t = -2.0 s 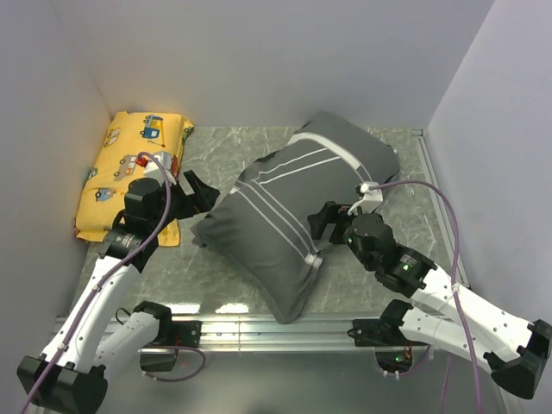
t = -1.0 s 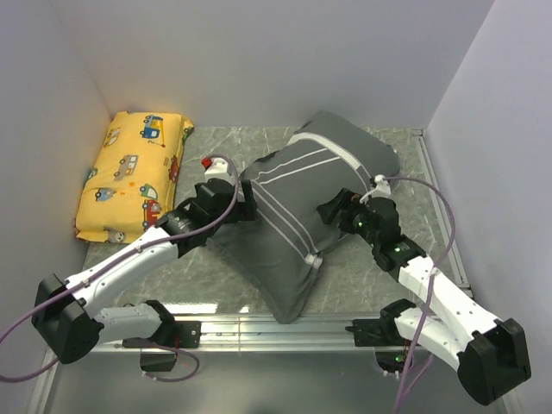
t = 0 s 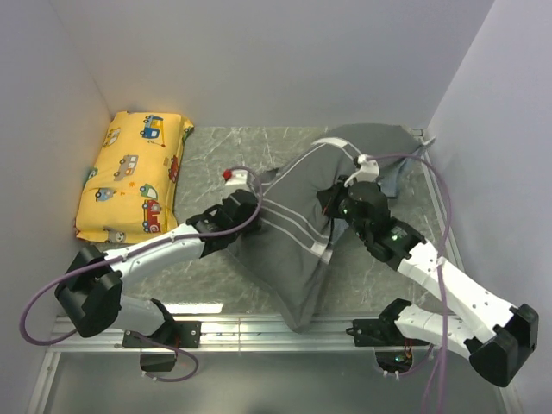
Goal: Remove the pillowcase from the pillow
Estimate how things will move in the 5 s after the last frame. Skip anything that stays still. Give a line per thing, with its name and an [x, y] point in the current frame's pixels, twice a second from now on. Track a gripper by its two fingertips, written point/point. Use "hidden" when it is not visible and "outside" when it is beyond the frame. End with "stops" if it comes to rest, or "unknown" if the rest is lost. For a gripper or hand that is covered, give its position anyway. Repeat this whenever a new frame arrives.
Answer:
grey striped pillowcase: [316, 211] [301, 193] [309, 177] [310, 175] [309, 174] [301, 178] [282, 185] [253, 176] stops
robot's left gripper: [254, 216]/[254, 216] [247, 237]/[249, 237] [216, 207]/[245, 205] [233, 223]/[262, 222] [235, 217]/[263, 216] [217, 189]/[217, 189] [206, 154]/[206, 153] [155, 133]/[171, 120] [210, 111]/[237, 103] [291, 177]/[320, 184] [284, 174]/[284, 174]
robot's right gripper: [318, 193]/[318, 193] [269, 170]/[269, 170] [262, 174]/[262, 174] [264, 168]/[264, 168] [262, 167]/[262, 167] [262, 163]/[262, 163] [247, 149]/[254, 150] [263, 136]/[287, 137] [330, 172]/[353, 179] [326, 193]/[341, 199] [334, 198]/[334, 198]

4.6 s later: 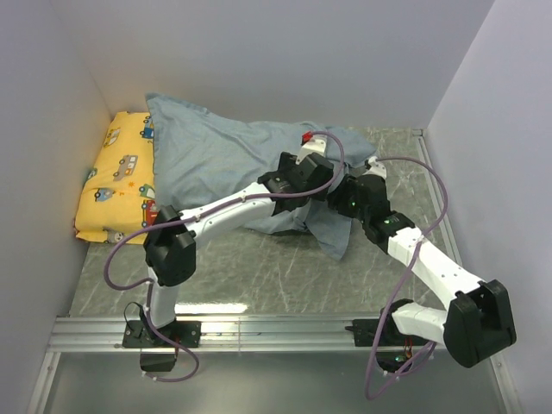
robot's left gripper: [289, 178]/[317, 186] [273, 174]/[273, 174] [233, 176]/[233, 176] [243, 183]/[243, 183] [239, 182]/[239, 182] [234, 181]/[234, 181] [236, 186]/[249, 183] [217, 178]/[244, 173] [261, 149]/[294, 147] [279, 180]/[308, 184] [294, 181]/[322, 186]
robot's right gripper: [328, 196]/[339, 200] [336, 197]/[336, 197] [357, 198]/[357, 198] [281, 174]/[307, 175] [327, 191]/[328, 191] [343, 206]/[343, 206] stops

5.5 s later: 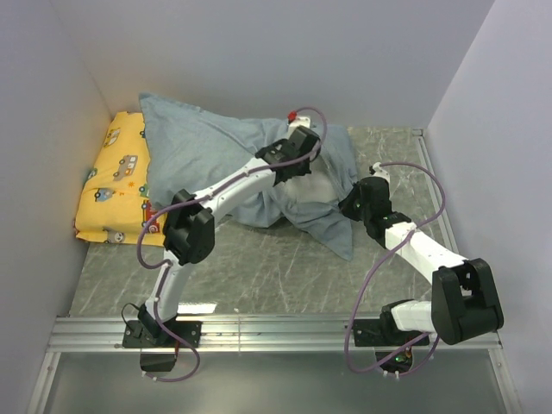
grey striped pillowcase: [242, 170] [241, 166] [241, 172] [237, 181] [234, 188] [234, 193] [241, 201] [248, 207] [252, 199] [251, 196] [250, 195]
white pillow: [260, 172] [257, 164] [254, 174] [249, 187] [248, 195] [254, 204] [261, 200] [268, 190] [289, 187] stops
robot's left gripper: [300, 166]/[300, 166] [286, 146]/[286, 146] [277, 144]/[277, 144] [270, 191]/[270, 191] [271, 198]/[271, 198] [265, 206]/[265, 206] [252, 210]/[252, 210] [272, 171]/[272, 171] [319, 170]/[319, 170] [306, 159]/[325, 158] [263, 169]/[287, 169]
robot's right gripper: [341, 204]/[341, 204] [339, 199]/[340, 200] [323, 196]/[334, 201] [323, 202]/[343, 209] [315, 190]/[340, 192] [337, 177]/[338, 177] [338, 197]/[339, 197] [352, 166]/[371, 178] [324, 181]/[349, 186] [329, 199]/[340, 202] [336, 196]/[336, 196]

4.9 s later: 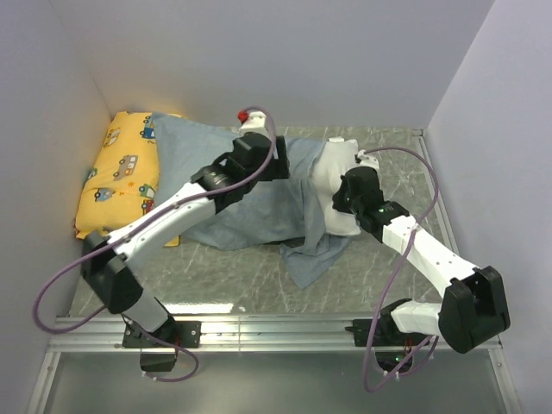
grey striped pillowcase: [249, 194] [255, 197] [254, 204] [253, 207] [253, 208] [253, 208] [258, 208] [269, 210] [275, 213] [273, 218] [253, 217]
white pillow: [291, 187] [301, 184] [308, 182] [308, 193] [311, 197] [311, 197] [314, 197] [319, 199] [319, 201] [315, 202] [317, 206]
robot's left gripper: [262, 164]/[288, 163] [237, 157]/[237, 157] [223, 167]/[223, 167] [231, 170]/[231, 170] [236, 172]/[236, 172] [238, 172]/[238, 172] [236, 172]/[248, 171] [245, 189]/[273, 192] [231, 211]/[247, 211] [181, 177]/[181, 177] [215, 146]/[215, 146]
robot's right gripper: [335, 197]/[335, 197] [353, 189]/[353, 189] [357, 185]/[367, 189] [322, 204]/[350, 205] [332, 193]/[364, 197] [302, 226]/[330, 224] [314, 215]/[314, 215] [314, 194]/[314, 194] [318, 188]/[318, 188] [336, 180]/[336, 180] [328, 181]/[328, 181]

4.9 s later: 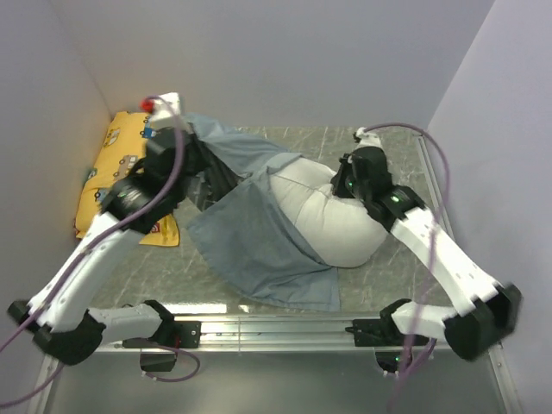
grey striped pillowcase: [253, 220] [254, 198] [245, 195] [246, 191] [247, 186] [237, 196] [244, 198] [242, 198] [250, 200] [253, 200] [254, 199]
white pillow: [317, 207] [318, 201] [317, 206] [317, 204] [317, 200] [311, 201] [321, 206] [318, 195] [327, 183] [330, 180] [332, 180]
robot's left gripper: [200, 143]/[200, 143] [240, 165]/[266, 166] [258, 204]/[287, 208] [267, 205]/[267, 205] [258, 194]/[258, 194] [219, 185]/[219, 185] [237, 197]/[237, 197] [229, 190]/[229, 190] [213, 185]/[231, 181] [197, 234]/[219, 226] [217, 241]/[217, 241]
robot's right gripper: [332, 182]/[332, 182] [322, 164]/[338, 167] [325, 159]/[350, 163] [321, 185]/[348, 187] [329, 203]/[329, 203] [350, 186]/[351, 186] [283, 193]/[311, 189] [301, 194]/[301, 194] [321, 187]/[321, 187] [325, 182]/[325, 182] [312, 184]/[328, 185]

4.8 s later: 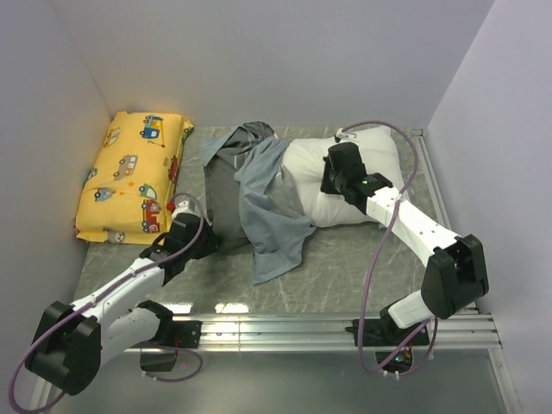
grey striped pillowcase: [254, 199] [255, 198] [253, 189] [251, 193] [250, 202] [248, 204] [247, 202] [241, 203] [234, 207] [233, 209] [228, 210]
white pillow: [330, 179] [335, 181] [342, 176] [347, 177] [346, 184] [343, 186] [342, 186] [336, 182] [327, 175] stops
robot's left gripper: [211, 245]/[220, 241] [213, 238]/[213, 238] [170, 206]/[170, 206] [166, 206]/[171, 200] [217, 161]/[242, 155] [231, 150]/[255, 146] [245, 142]/[246, 142] [151, 139]/[151, 139] [197, 146]/[218, 136] [235, 221]/[263, 223] [247, 242]/[247, 242]
robot's right gripper: [324, 183]/[325, 183] [295, 191]/[319, 189] [333, 174]/[333, 174] [334, 183]/[334, 183] [324, 207]/[324, 207] [317, 208]/[317, 208] [317, 208]/[317, 208] [321, 207]/[321, 207] [319, 206]/[319, 206] [321, 203]/[321, 203] [307, 208]/[328, 211]

